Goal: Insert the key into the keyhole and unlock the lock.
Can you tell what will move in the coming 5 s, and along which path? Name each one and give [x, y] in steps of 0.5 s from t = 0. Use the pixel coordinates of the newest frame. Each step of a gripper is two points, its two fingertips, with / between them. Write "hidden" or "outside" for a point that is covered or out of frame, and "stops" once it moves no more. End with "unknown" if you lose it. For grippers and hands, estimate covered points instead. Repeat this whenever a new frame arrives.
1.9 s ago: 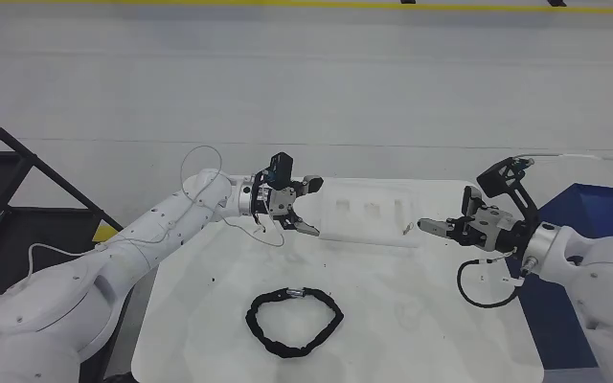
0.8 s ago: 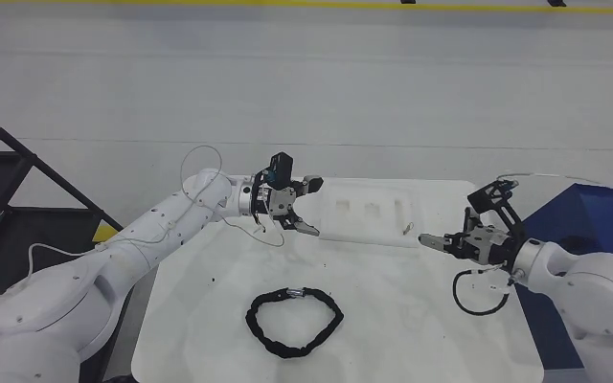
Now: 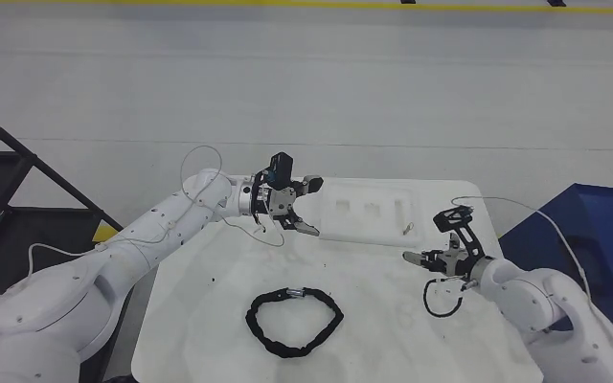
small metal key: [408, 229] [408, 229] hidden hidden hidden hidden hidden [420, 215] stops
robot's left gripper: [322, 180]/[318, 236] [322, 180]/[318, 236] [322, 180]/[318, 236] [322, 180]/[318, 236] [322, 180]/[318, 236] [322, 180]/[318, 236] [322, 180]/[318, 236] [322, 180]/[318, 236] [322, 180]/[318, 236] [318, 193]/[313, 248] [302, 243]/[295, 299]
robot's right gripper: [401, 257]/[446, 241] [389, 238]/[429, 226] [384, 231]/[418, 226] [397, 227]/[414, 227] [396, 229]/[406, 230] [402, 224]/[403, 224] [404, 213]/[405, 213] [413, 214]/[414, 214] [422, 211]/[422, 212] stops

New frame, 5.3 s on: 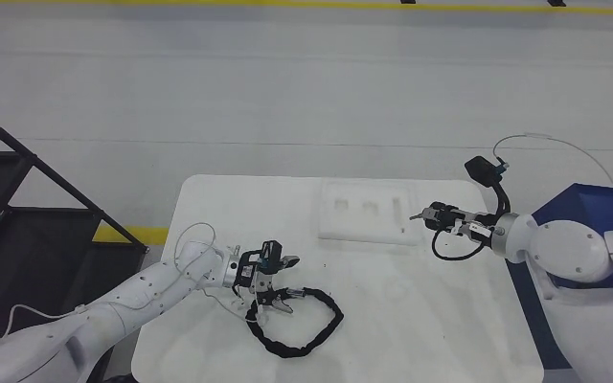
small metal key: [422, 215] [422, 215] [422, 215] [422, 215] [421, 215] [421, 215] [416, 228] [419, 241] [422, 245] [409, 267] [398, 283]
black chain lock: [294, 323] [294, 323] [294, 323] [294, 323] [294, 323] [296, 318] [308, 304] [334, 289] [358, 269] [370, 267] [372, 274]
robot's left gripper: [298, 258]/[291, 314] [298, 257]/[291, 313] [289, 257]/[286, 312] [293, 266]/[290, 323] [295, 277]/[295, 307] [298, 285]/[298, 287] [321, 266]/[321, 268] [358, 259]/[358, 261] [381, 239]/[381, 241] [384, 247]/[384, 249] [396, 263]/[395, 265]
robot's right gripper: [422, 211]/[422, 212] [422, 211]/[422, 212] [422, 211]/[422, 212] [422, 211]/[422, 212] [422, 211]/[422, 212] [422, 211]/[422, 212] [415, 221]/[416, 222] [422, 240]/[423, 240] [426, 237]/[427, 238] [408, 277]/[409, 277] [401, 277]/[402, 278]

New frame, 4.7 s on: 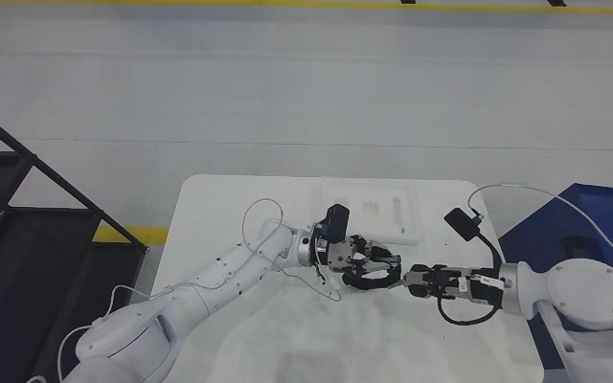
small metal key: [401, 282] [396, 284] [394, 282] [407, 265] [417, 254] [420, 248] [429, 237] [428, 240] [426, 242] [425, 244] [421, 248]
robot's left gripper: [392, 259]/[392, 261] [398, 266]/[398, 268] [401, 269]/[400, 271] [391, 259]/[391, 262] [384, 262]/[384, 264] [391, 253]/[391, 256] [402, 254]/[402, 256] stops
robot's right gripper: [403, 278]/[404, 278] [399, 278]/[399, 278] [393, 280]/[393, 280] [414, 255]/[415, 255] [417, 252]/[418, 252] [422, 242]/[422, 242] [428, 235]/[429, 235] [426, 237]/[427, 238] [425, 239]/[426, 239] [425, 239]/[426, 239] [421, 245]/[422, 245]

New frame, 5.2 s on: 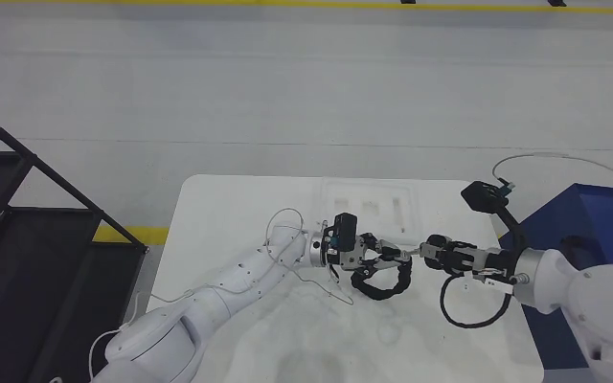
small metal key: [420, 251] [419, 251] [418, 250] [418, 249] [417, 248] [413, 249] [410, 248] [408, 249] [408, 249] [407, 246] [405, 237]
black chain lock: [381, 276] [381, 276] [382, 276] [382, 276] [384, 273] [384, 273] [383, 272] [382, 271] [379, 271] [374, 271] [368, 267]
robot's left gripper: [403, 256]/[403, 258] [404, 256]/[404, 258] [404, 257]/[404, 259] [404, 257]/[404, 259] [405, 252]/[405, 255] [405, 253]/[405, 255] [405, 250]/[405, 253] [404, 249]/[404, 251] [402, 250]/[402, 252] [393, 247]/[393, 249] [388, 240]/[388, 242]
robot's right gripper: [419, 248]/[420, 248] [417, 247]/[418, 247] [417, 246]/[418, 246] [417, 245]/[418, 245] [416, 244]/[417, 244] [413, 246]/[414, 246] [408, 244]/[409, 244] [408, 246]/[408, 246] [395, 247]/[415, 249] [386, 276]/[428, 247] [388, 290]/[427, 251]

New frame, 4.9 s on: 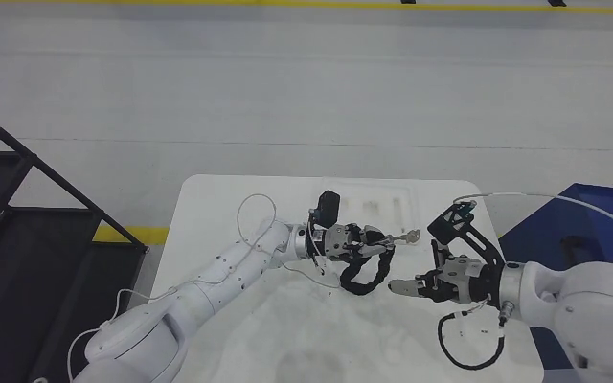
small metal key: [404, 237] [409, 237] [408, 238] [404, 243] [403, 250] [402, 253] [402, 254] [402, 255] [400, 255] [397, 259] [392, 268]
black chain lock: [368, 267] [369, 267] [370, 269] [371, 270] [371, 273] [371, 275] [371, 275] [371, 275] [369, 275] [369, 279] [369, 285]
robot's left gripper: [387, 241]/[387, 243] [390, 242]/[390, 244] [391, 242]/[391, 244] [393, 249]/[393, 250] [392, 256]/[392, 258] [390, 258]/[389, 260] [389, 258]/[389, 260] [390, 258]/[390, 260] [390, 258]/[390, 260] [389, 257]/[389, 259] [370, 267]/[370, 269]
robot's right gripper: [388, 290]/[427, 251] [394, 295]/[425, 236] [390, 299]/[417, 233] [387, 303]/[411, 235] [400, 285]/[421, 214] [400, 271]/[405, 234] [402, 265]/[405, 241] [403, 256]/[404, 254] [394, 262]/[394, 260] [395, 249]/[396, 248] [391, 253]/[415, 214]

